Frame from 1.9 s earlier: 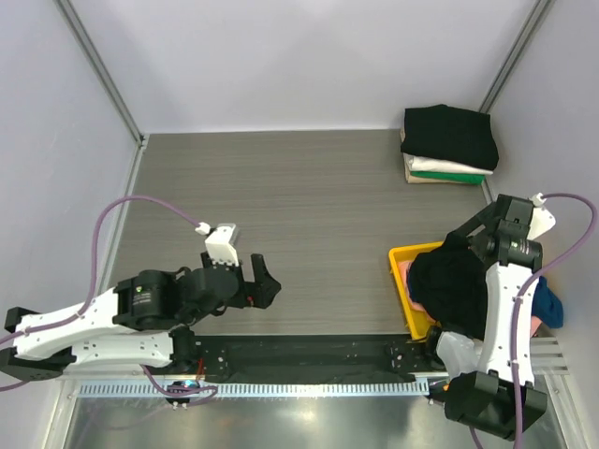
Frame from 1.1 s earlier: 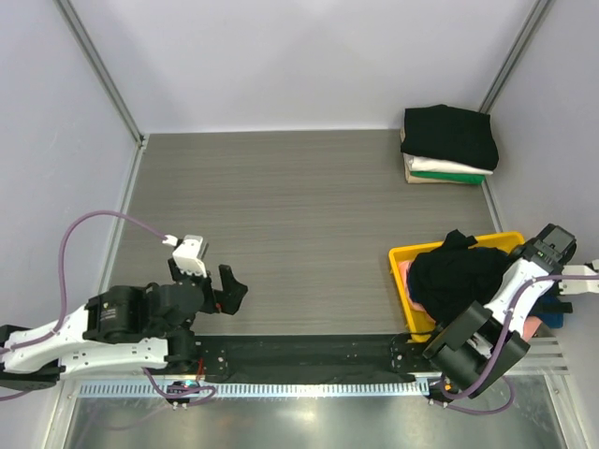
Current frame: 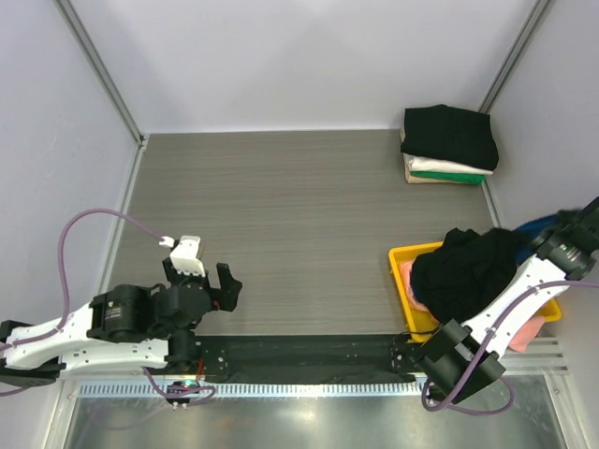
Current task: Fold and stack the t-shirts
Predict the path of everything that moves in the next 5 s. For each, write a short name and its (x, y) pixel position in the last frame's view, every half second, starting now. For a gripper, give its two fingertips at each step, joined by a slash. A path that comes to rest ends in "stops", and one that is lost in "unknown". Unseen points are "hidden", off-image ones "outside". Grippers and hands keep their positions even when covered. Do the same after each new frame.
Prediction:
blue t-shirt with cartoon print: (532, 241) (541, 146) (446, 117) (292, 211) (274, 222) (271, 224) (271, 224) (271, 224) (305, 173) (318, 176) (305, 166)
crumpled black garment: (465, 275) (494, 244) (475, 262) (481, 266) stops
robot's left gripper: (207, 278)/(241, 282) (198, 276)/(232, 278) (192, 275)/(223, 273) (185, 276)/(218, 272) (202, 263)/(242, 262) (204, 222)/(236, 211) (195, 188)/(219, 174) (215, 162)/(215, 162) (166, 95)/(179, 82) (229, 184)/(247, 172) (266, 183)/(276, 178)
robot's right gripper: (578, 216)/(578, 217) outside outside (278, 102)/(298, 115) (373, 194)/(405, 203) (335, 242)/(359, 249) (324, 221)/(342, 229) (330, 222)/(330, 222) (342, 63)/(342, 63) (329, 149)/(329, 149) (335, 156)/(335, 156)

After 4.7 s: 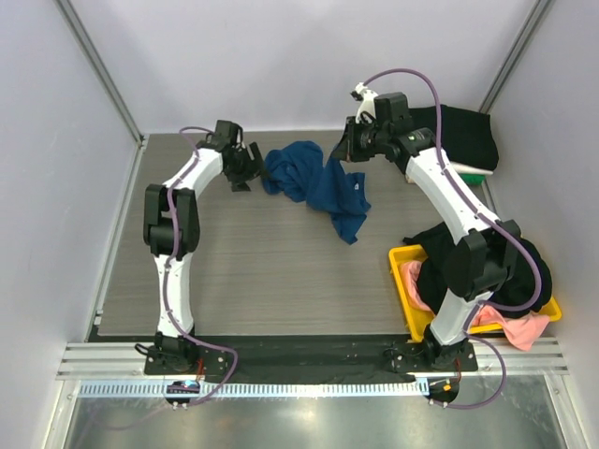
blue t-shirt with cartoon print: (319, 186) (293, 149) (267, 112) (260, 195) (277, 235) (277, 235) (275, 235) (278, 217) (288, 214) (309, 243) (317, 239)
robot's left gripper: (251, 188)/(270, 177) (271, 170)/(271, 170) (171, 98)/(171, 98) (173, 273)/(196, 249) (183, 273)/(199, 253) (205, 250)/(223, 236) (223, 242)/(223, 241) (199, 186)/(199, 186) (126, 185)/(126, 185) (118, 164)/(119, 163) (158, 215)/(183, 197)
robot's right gripper: (333, 156)/(333, 156) (339, 149)/(339, 149) (384, 82)/(384, 82) (369, 226)/(369, 226) (369, 234)/(369, 234) (366, 235)/(366, 235) (367, 235)/(367, 235) (380, 200)/(380, 200) (461, 173)/(461, 173) (477, 80)/(477, 80) (365, 152)/(395, 153)

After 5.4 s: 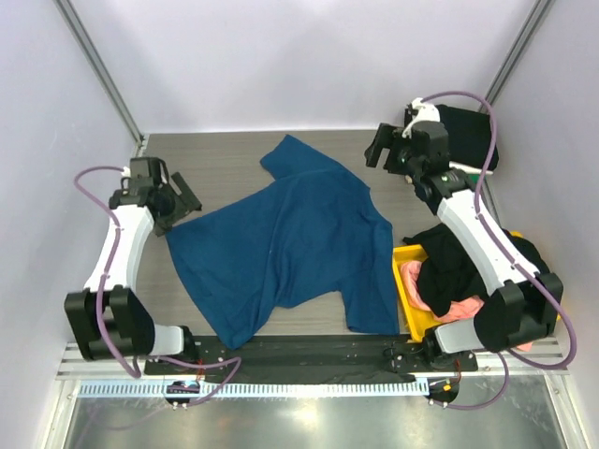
blue t-shirt with cartoon print: (295, 241) (295, 241) (279, 231) (272, 227) (272, 227) (272, 227) (271, 223) (268, 216) (268, 217) (273, 212) (286, 199)
robot's left gripper: (175, 227)/(199, 209) (192, 241)/(212, 225) (190, 173)/(208, 161) (153, 178)/(177, 158) (167, 273)/(185, 248) (172, 282)/(185, 257) (177, 289)/(187, 268) (188, 295)/(197, 280) (179, 292)/(186, 280) (174, 260)/(174, 260) (129, 200)/(129, 200)
robot's right gripper: (365, 154)/(396, 158) (341, 200)/(366, 204) (338, 206)/(362, 211) (338, 207)/(363, 212) (338, 294)/(364, 295) (332, 325)/(356, 325) (350, 282)/(350, 282) (356, 252)/(356, 252) (362, 258)/(362, 258) (377, 252)/(377, 252) (417, 194)/(417, 194)

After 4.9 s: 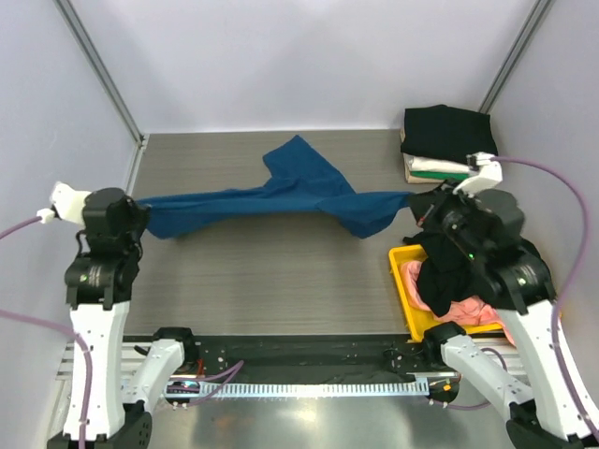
blue t-shirt with cartoon print: (285, 192) (289, 244) (286, 238) (254, 227) (248, 219) (249, 218) (296, 206) (307, 207) stops
robot's left gripper: (135, 203)/(135, 203) (70, 187)/(70, 187) (136, 122)/(136, 122) (176, 202)/(195, 194) (170, 238)/(187, 226) (171, 231)/(185, 221) (209, 190)/(226, 188) (177, 203)/(197, 194) (205, 272)/(220, 259) (211, 256)/(219, 249) (195, 244)/(195, 244)
robot's right gripper: (410, 196)/(410, 196) (509, 201)/(509, 200) (429, 72)/(429, 72) (346, 187)/(375, 189) (302, 196)/(326, 200) (313, 205)/(334, 214) (369, 193)/(389, 209) (359, 194)/(385, 205) (354, 241)/(382, 250) (348, 271)/(374, 278) (356, 276)/(356, 276)

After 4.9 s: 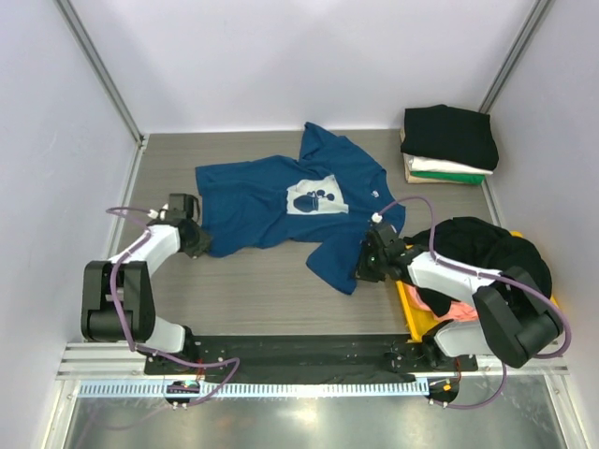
blue t-shirt with cartoon print: (305, 206) (296, 210) (292, 203) (293, 191) (293, 188) (293, 188) (293, 188) (293, 168) (287, 204) (283, 226) (282, 227)
robot's left gripper: (207, 249)/(207, 249) (174, 244)/(174, 244) (174, 240)/(174, 240) (179, 197)/(184, 190) (180, 232)/(192, 217) (186, 237)/(195, 221) (200, 224)/(200, 223) (186, 167)/(186, 167) (177, 243)/(177, 243) (171, 259)/(172, 256) (158, 253)/(173, 233)
robot's right gripper: (353, 276)/(354, 276) (379, 270)/(379, 270) (378, 249)/(378, 249) (364, 163)/(375, 167) (369, 203)/(392, 214) (363, 216)/(384, 226) (377, 222)/(377, 222) (371, 172)/(371, 172) (386, 238)/(386, 238) (373, 248)/(389, 260) (356, 211)/(377, 219)

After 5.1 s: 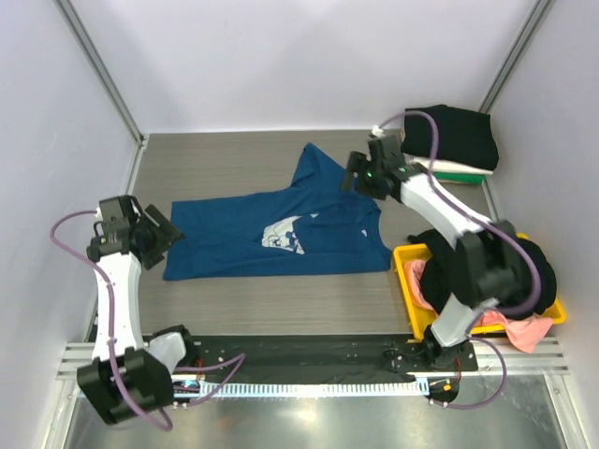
blue t-shirt with cartoon print: (282, 227) (282, 227) (282, 227) (282, 228) (282, 228) (282, 228) (282, 228) (282, 227) (277, 236) (277, 242) (279, 245)
robot's left gripper: (164, 255)/(182, 236) (177, 257)/(195, 241) (176, 255)/(194, 240) (173, 238)/(189, 224) (171, 201)/(181, 192) (170, 202)/(179, 195) (181, 199)/(181, 199) (176, 197)/(176, 197) (175, 196)/(175, 196) (165, 203)/(165, 203) (156, 224)/(159, 219)
robot's right gripper: (342, 189)/(364, 194) (309, 147)/(330, 149) (305, 149)/(313, 150) (314, 156)/(314, 156) (318, 161)/(318, 161) (317, 162)/(317, 162) (317, 163)/(317, 163) (322, 153)/(322, 153) (335, 186)/(335, 186) (355, 217)/(355, 217) (363, 238)/(381, 243)

